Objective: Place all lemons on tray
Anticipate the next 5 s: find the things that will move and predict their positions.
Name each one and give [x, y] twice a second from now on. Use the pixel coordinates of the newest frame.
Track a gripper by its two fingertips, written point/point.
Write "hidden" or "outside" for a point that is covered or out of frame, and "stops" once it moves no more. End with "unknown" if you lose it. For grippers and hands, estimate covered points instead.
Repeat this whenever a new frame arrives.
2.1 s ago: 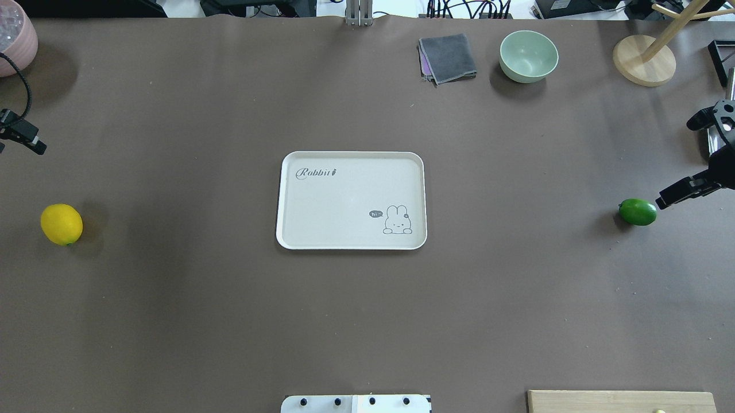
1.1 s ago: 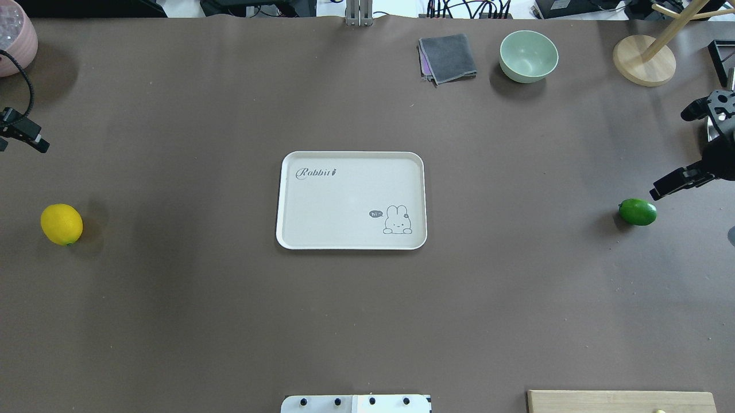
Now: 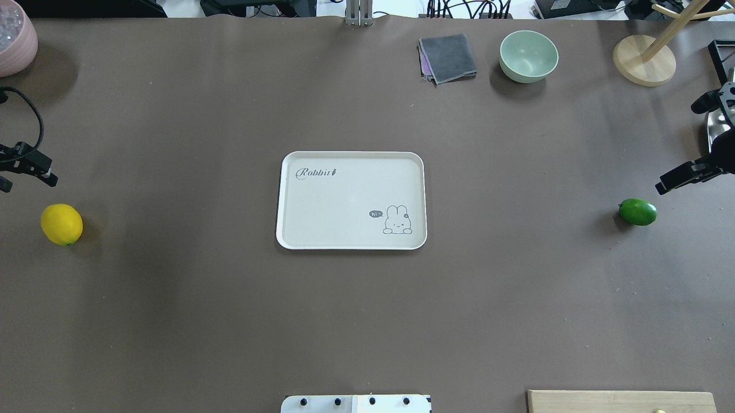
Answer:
yellow lemon: [62, 224] [62, 224] [62, 224] [61, 225] [62, 226] [90, 218] [177, 204] [262, 219] [298, 224] [310, 227] [312, 227]
robot's left gripper: [11, 187]/[53, 183] [18, 204]/[61, 196] [23, 219]/[66, 212] [30, 231]/[73, 224] [38, 237]/[80, 232] [71, 227]/[99, 223] [167, 217]/[196, 208] [262, 231]/[291, 222] [287, 237]/[317, 228] [264, 207]/[304, 191] [156, 109]/[193, 89]
robot's right gripper: [660, 190]/[699, 178] [661, 191]/[700, 179] [661, 191]/[700, 179] [664, 192]/[703, 180] [665, 193]/[704, 181] [665, 193]/[704, 181] [665, 193]/[704, 181] [664, 193]/[703, 181] [654, 189]/[691, 179] [649, 184]/[685, 173] [648, 183]/[684, 172]

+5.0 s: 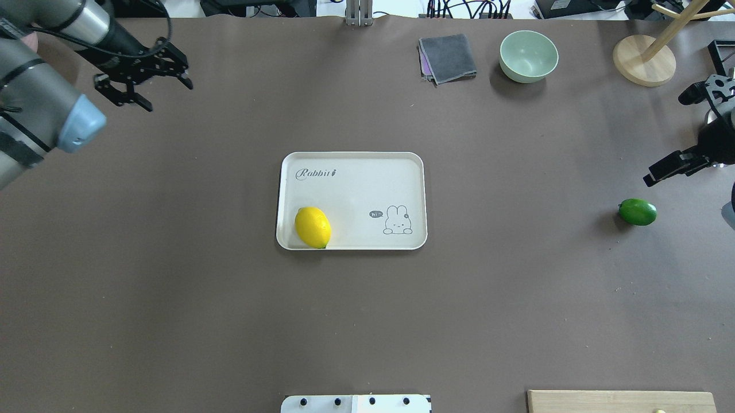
robot's left gripper: [150, 106]/[187, 87] [3, 55]/[47, 55] outside outside outside outside stops
robot's right gripper: [648, 182]/[684, 172] [647, 182]/[683, 171] [653, 177]/[688, 170] [596, 183]/[634, 179] [566, 208]/[600, 193] [627, 205]/[645, 170] [661, 217]/[667, 177] [654, 230]/[657, 191] [647, 233]/[650, 193] [640, 226]/[643, 187] [642, 223]/[645, 185]

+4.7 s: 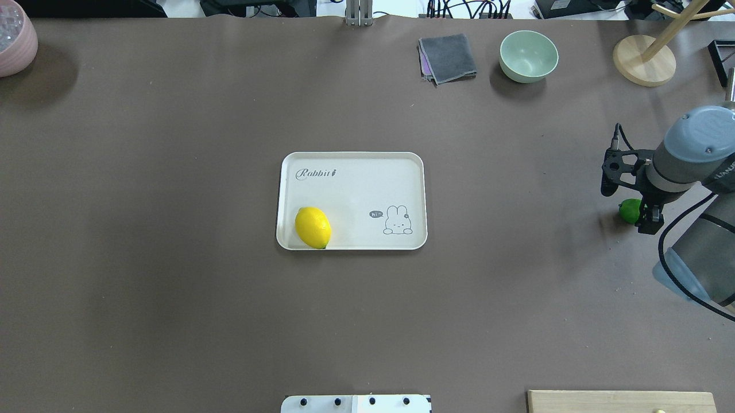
green lime: [637, 212] [638, 211] [639, 210] [636, 208] [596, 208] [536, 209] [476, 211] [453, 212] [437, 213] [440, 220] [446, 227]
robot's right gripper: [641, 224]/[644, 185] [643, 222]/[646, 184] [643, 223]/[646, 186] [644, 221]/[646, 198] [616, 203]/[623, 182] [535, 213]/[555, 197] [458, 221]/[484, 212] [422, 218]/[449, 213] [412, 218]/[439, 214] [423, 225]/[451, 221] [430, 237]/[459, 233]

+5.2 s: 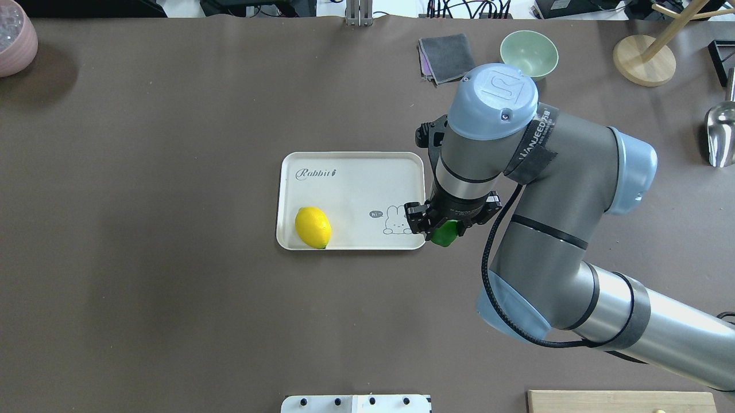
green lime: [446, 228] [430, 212] [412, 197] [398, 189] [388, 190] [374, 185] stops
robot's right gripper: [428, 236]/[457, 232] [415, 220]/[442, 216] [399, 204]/[425, 201] [385, 194]/[411, 192] [373, 197]/[398, 197] [362, 196]/[400, 195] [360, 189]/[403, 188] [426, 156]/[471, 156] [554, 135]/[601, 133] [699, 149]/outside outside

